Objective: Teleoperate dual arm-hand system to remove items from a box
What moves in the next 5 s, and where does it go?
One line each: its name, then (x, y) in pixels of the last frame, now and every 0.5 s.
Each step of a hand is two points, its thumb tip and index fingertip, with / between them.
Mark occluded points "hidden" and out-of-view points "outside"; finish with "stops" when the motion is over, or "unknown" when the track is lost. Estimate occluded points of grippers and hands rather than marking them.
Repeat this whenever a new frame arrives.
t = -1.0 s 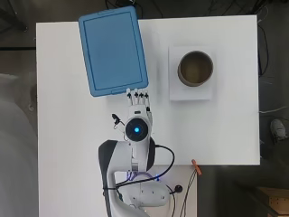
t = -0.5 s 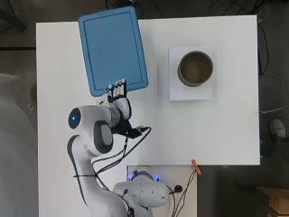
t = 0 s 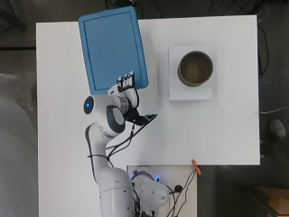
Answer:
blue plastic lid: (113, 52) (113, 50) (113, 48) (111, 40) (109, 27) (106, 15) (109, 12) (115, 15) (121, 18) stops
five-fingered robot hand: (110, 92)/(119, 79) (110, 85)/(118, 73) (110, 78)/(118, 68) (111, 72)/(116, 61) (112, 67)/(113, 54) (112, 62)/(110, 46) (117, 57)/(119, 39) (124, 51)/(135, 32) (131, 46)/(152, 25) (107, 46)/(119, 33) (107, 46)/(117, 36)

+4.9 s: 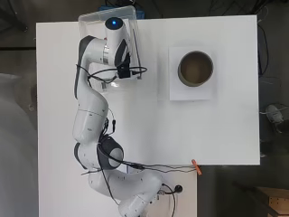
red and white snack packet: (113, 44) hidden hidden hidden hidden hidden hidden (186, 71) hidden hidden hidden
five-fingered robot hand: (107, 46)/(117, 36) (107, 45)/(118, 35) (103, 40)/(108, 31) (103, 38)/(106, 31) (110, 44)/(116, 37) (126, 53)/(135, 44) (149, 63)/(160, 52) (171, 74)/(185, 60) (179, 72)/(195, 57) (178, 62)/(196, 48) (176, 52)/(198, 39)

